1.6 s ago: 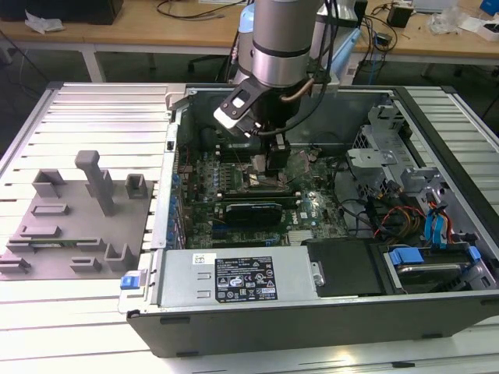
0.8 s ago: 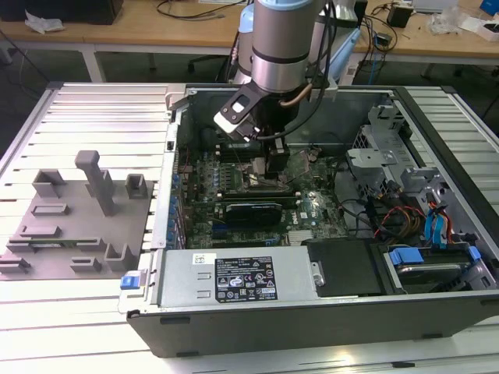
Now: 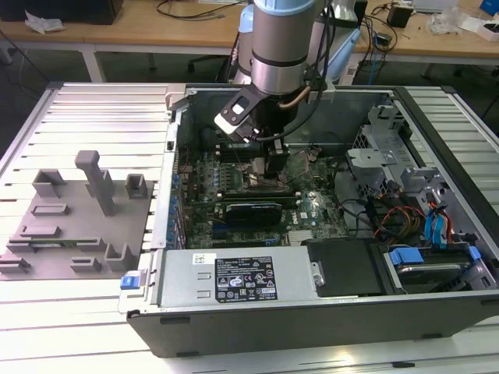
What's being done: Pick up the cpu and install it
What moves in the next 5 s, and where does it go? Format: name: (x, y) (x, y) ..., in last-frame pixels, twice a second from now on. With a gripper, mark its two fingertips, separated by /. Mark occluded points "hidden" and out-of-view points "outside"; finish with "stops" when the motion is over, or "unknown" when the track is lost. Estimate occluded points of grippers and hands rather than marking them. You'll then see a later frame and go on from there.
gripper: (269, 177)/(264, 160) (268, 178)/(264, 161) (267, 178)/(264, 162) (267, 181)/(264, 164) (266, 183)/(263, 166) (266, 185)/(263, 168) stops

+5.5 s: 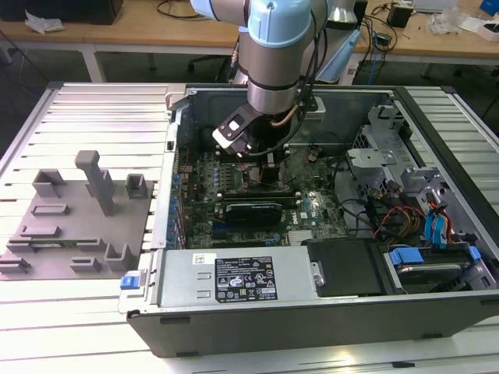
gripper: (264, 187)/(262, 170) (264, 187)/(262, 170) (264, 187)/(262, 170) (264, 187)/(262, 170) (264, 188)/(261, 169) (264, 188)/(262, 168) (265, 185)/(262, 166) (265, 185)/(262, 166) (264, 182)/(263, 170) (264, 178)/(263, 174) (263, 176)/(263, 176)

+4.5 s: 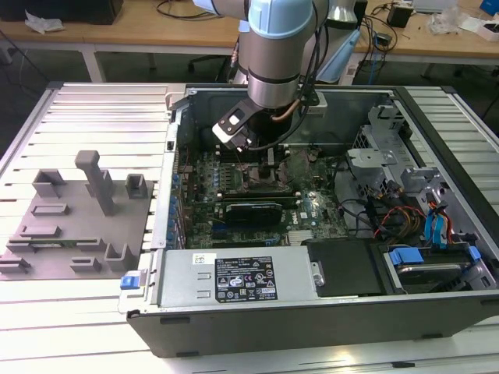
gripper: (264, 178)/(263, 174) (263, 176)/(263, 176) (263, 177)/(263, 177) (263, 177)/(263, 176) (264, 170)/(264, 170) (265, 160)/(265, 160) (266, 158)/(266, 158) (266, 158)/(266, 158) (266, 158)/(266, 158) (266, 155)/(266, 155) (269, 154)/(269, 154)

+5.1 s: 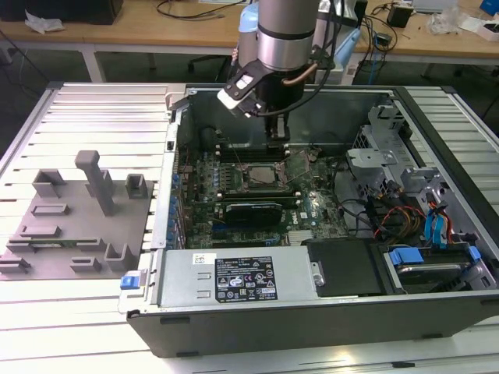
gripper: (271, 154)/(270, 154) (280, 154)/(280, 154) (289, 154)/(289, 154) (297, 154)/(297, 154) (306, 154)/(306, 154) (316, 154)/(316, 154) (321, 158)/(321, 158) (319, 162)/(319, 162) (319, 164)/(318, 164) (315, 164)/(315, 164) (311, 164)/(311, 164)

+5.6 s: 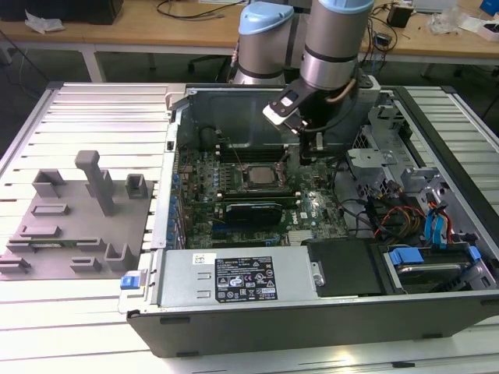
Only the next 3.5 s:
hinged metal CPU retention plate: (285, 164) (281, 164) (273, 168) (263, 175) stops
gripper: (303, 164)/(303, 164) (297, 164)/(297, 164) (287, 164)/(287, 164) (283, 164)/(283, 164) (280, 165)/(280, 164) stops

